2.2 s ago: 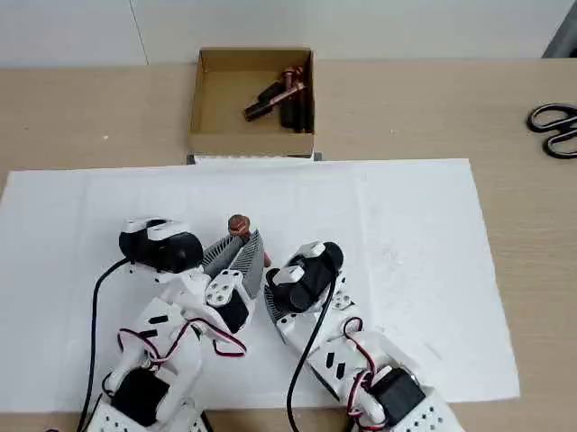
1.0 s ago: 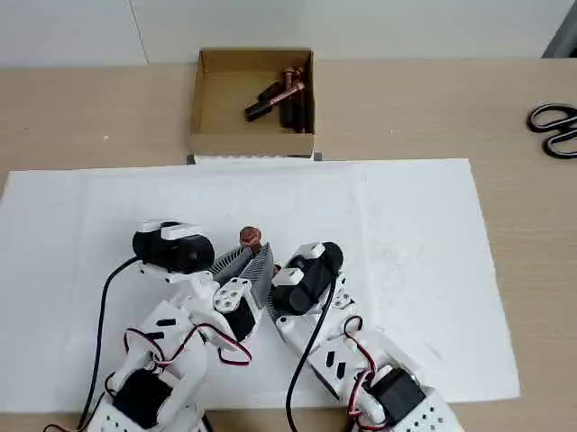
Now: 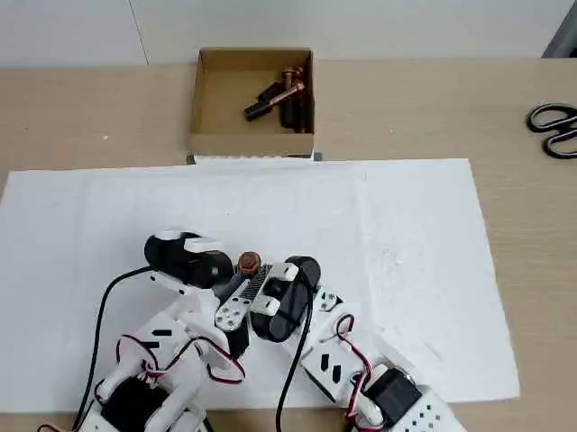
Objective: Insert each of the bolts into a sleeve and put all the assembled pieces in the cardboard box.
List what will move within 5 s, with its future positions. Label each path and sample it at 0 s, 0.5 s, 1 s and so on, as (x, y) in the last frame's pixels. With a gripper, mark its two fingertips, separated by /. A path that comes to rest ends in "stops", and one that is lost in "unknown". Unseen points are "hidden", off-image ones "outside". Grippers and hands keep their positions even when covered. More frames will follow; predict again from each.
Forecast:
left gripper: (244, 270)/(267, 266) (243, 270)/(267, 267) (243, 270)/(270, 266) (237, 257)/(272, 264) (232, 247)/(271, 258) (223, 241)/(259, 253) (205, 240)/(231, 251) (187, 238)/(203, 249) (178, 238)/(188, 251) stops
right gripper: (248, 293)/(262, 279) (248, 293)/(262, 279) (248, 293)/(262, 279) (247, 296)/(262, 282) (248, 296)/(262, 282) (255, 285)/(270, 272) (271, 260)/(286, 250) (286, 236)/(303, 228) (285, 184)/(303, 178) (270, 116)/(288, 111) (267, 100)/(285, 96)

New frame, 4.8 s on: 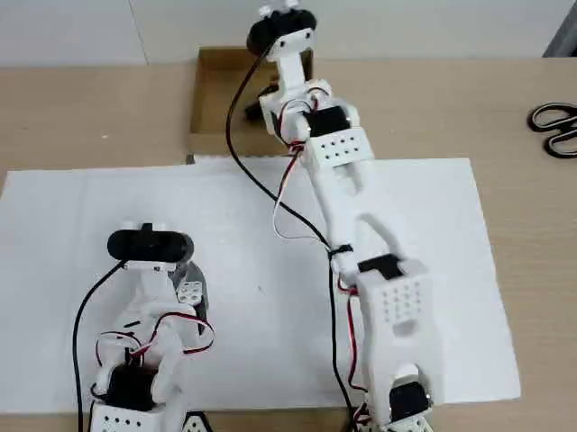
copper bolt: hidden (269, 82) (268, 89) (267, 96) stops
right gripper: (270, 97)/(288, 94) (262, 104)/(280, 100) (269, 102)/(292, 97) (276, 99)/(304, 94) (303, 103)/(334, 98) (361, 117)/(390, 115) (379, 172)/(403, 173) (385, 213)/(403, 214) (372, 231)/(386, 233) stops

